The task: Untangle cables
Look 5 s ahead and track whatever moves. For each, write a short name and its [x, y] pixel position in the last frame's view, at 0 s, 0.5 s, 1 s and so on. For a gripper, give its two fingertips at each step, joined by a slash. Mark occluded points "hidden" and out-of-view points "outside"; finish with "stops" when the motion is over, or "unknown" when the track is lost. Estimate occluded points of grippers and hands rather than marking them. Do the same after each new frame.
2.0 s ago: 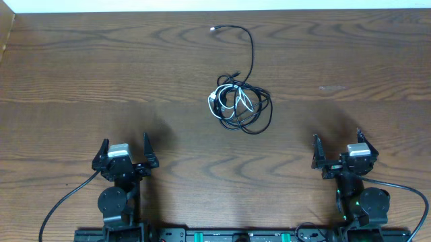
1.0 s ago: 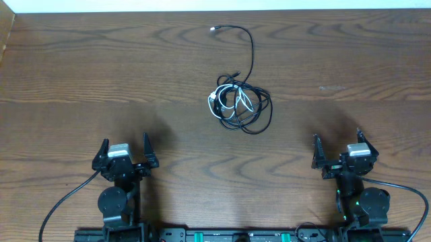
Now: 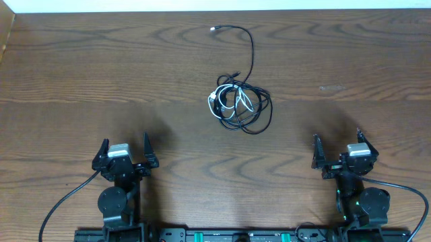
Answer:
robot's left gripper: [109, 140]/[146, 135] [108, 140]/[145, 136] [110, 139]/[146, 135] [127, 134]/[163, 138] [132, 120]/[168, 130] [126, 98]/[163, 108] [129, 76]/[164, 84] [129, 76]/[163, 82] [147, 66]/[178, 77] [148, 66]/[179, 76] [152, 69]/[176, 67]
robot's right gripper: [316, 137]/[354, 132] [315, 137]/[353, 132] [304, 141]/[341, 130] [297, 146]/[332, 130] [300, 145]/[336, 124] [307, 111]/[341, 89] [311, 89]/[340, 71] [287, 92]/[311, 76] [270, 91]/[294, 74] [264, 75]/[285, 57] [247, 84]/[264, 76]

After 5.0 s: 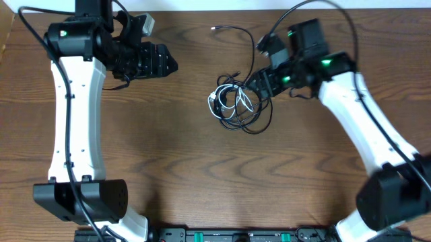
black cable: [242, 98] [242, 98] [242, 98] [251, 95] [281, 106] [272, 101] [272, 83] [277, 94] [280, 95] stops
white cable: [229, 100] [229, 100] [229, 100] [244, 89] [275, 74] [272, 67] [284, 49] [270, 78] [270, 90] [272, 101] [272, 100]
robot's left gripper: [152, 69]/[176, 67] [142, 72]/[168, 68] [142, 72]/[168, 68] [146, 71]/[172, 68] [159, 69]/[184, 68] [194, 78]/[214, 79] [192, 75]/[213, 78] [192, 72]/[213, 75] [192, 72]/[213, 74] [221, 84]/[243, 88] [243, 99]/[265, 100]
robot's right gripper: [247, 84]/[264, 76] [238, 100]/[248, 95] [242, 101]/[242, 101] [256, 67]/[256, 67] [275, 55]/[275, 55] [271, 43]/[271, 43] [301, 41]/[301, 41] [263, 63]/[264, 63] [248, 74]/[266, 73] [308, 57]/[328, 64] [315, 59]/[338, 68]

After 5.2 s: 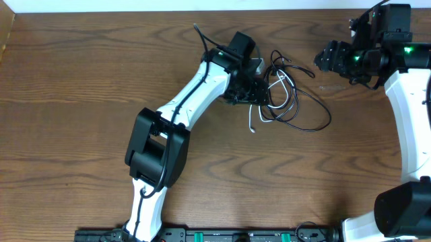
black cable: [284, 95] [283, 94] [246, 97] [228, 100] [226, 101] [235, 96] [246, 89] [262, 85] [266, 85] [260, 86] [252, 88]
white cable: [272, 99] [266, 96] [236, 81] [225, 83] [224, 84] [232, 79] [242, 73] [221, 61] [206, 61] [196, 73] [187, 86]
robot's left gripper: [251, 101]/[267, 103] [242, 92]/[243, 92] [195, 31]/[196, 31] outside outside outside outside outside outside outside outside
robot's right gripper: [315, 59]/[339, 68] [314, 61]/[337, 69] [297, 66]/[319, 71] [271, 69]/[293, 71] [241, 67]/[260, 67] [200, 88]/[212, 90] [267, 71]/[267, 71] [309, 82]/[309, 82] [312, 93]/[312, 93] [291, 82]/[306, 85] [250, 75]/[267, 76]

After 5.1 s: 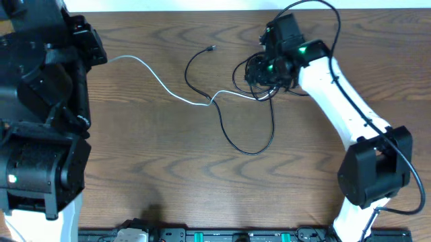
black cable: [250, 89] [254, 89] [257, 88] [254, 90] [243, 94] [207, 107] [193, 112] stops
white cable: [185, 89] [185, 89] [185, 88] [182, 89] [180, 93] [189, 97] [185, 96] [181, 93] [180, 92] stops
robot's left gripper: [59, 3]/[61, 3] [62, 4]/[64, 4] [62, 4]/[64, 4] [62, 4]/[64, 4] [65, 3]/[67, 2] [73, 5]/[75, 4] [162, 19]/[163, 19] [192, 17]/[193, 17] [164, 11]/[166, 11] [161, 16]/[162, 16] [159, 18]/[160, 18]
robot's right gripper: [246, 77]/[262, 80] [226, 92]/[243, 87] [224, 99]/[237, 90] [232, 99]/[232, 99] [203, 98]/[203, 98] [227, 40]/[227, 40] [242, 54]/[242, 54] [240, 64]/[246, 61] [193, 94]/[207, 86] [193, 106]/[205, 93] [188, 95]/[202, 93]

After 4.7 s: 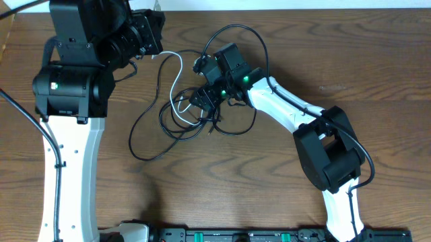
white cable: [179, 91] [176, 93] [176, 89] [185, 83] [183, 81] [189, 73] [187, 80] [183, 79] [190, 79] [239, 62] [357, 44]
robot's left gripper: [161, 17]/[162, 17] [159, 19]/[160, 19] [158, 25]/[159, 24] [171, 46]/[172, 45] [171, 47]/[172, 46] [176, 47]/[176, 46] [162, 48]/[162, 46] [165, 53]/[165, 52] [169, 60]/[171, 54] [134, 61]/[145, 44] [128, 58]/[145, 46]
robot's right gripper: [191, 100]/[205, 89] [180, 101]/[193, 102] [185, 102]/[185, 102] [188, 83]/[188, 83] [177, 82]/[177, 82] [175, 79]/[177, 72] [184, 70]/[187, 63] [172, 81]/[175, 71] [169, 70]/[169, 70] [217, 57]/[217, 57] [372, 4]/[372, 4]

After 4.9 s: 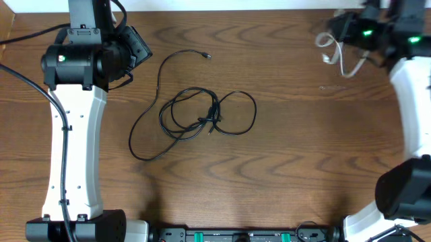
white cable: [339, 49] [426, 22] [394, 15] [393, 31] stops
robot's left gripper: [128, 58]/[145, 46] [128, 58]/[145, 46] [128, 58]/[145, 47] [128, 58]/[145, 46] [128, 58]/[145, 47] [127, 58]/[147, 50] [130, 76]/[151, 71] [142, 91]/[161, 85] [149, 86]/[167, 82] [178, 96]/[193, 95] [188, 108]/[205, 110]
robot's right gripper: [337, 20]/[337, 20] outside outside [381, 4]/[408, 17] [373, 23]/[398, 40] [356, 18]/[382, 34] [287, 54]/[313, 60] [277, 62]/[305, 66] stops

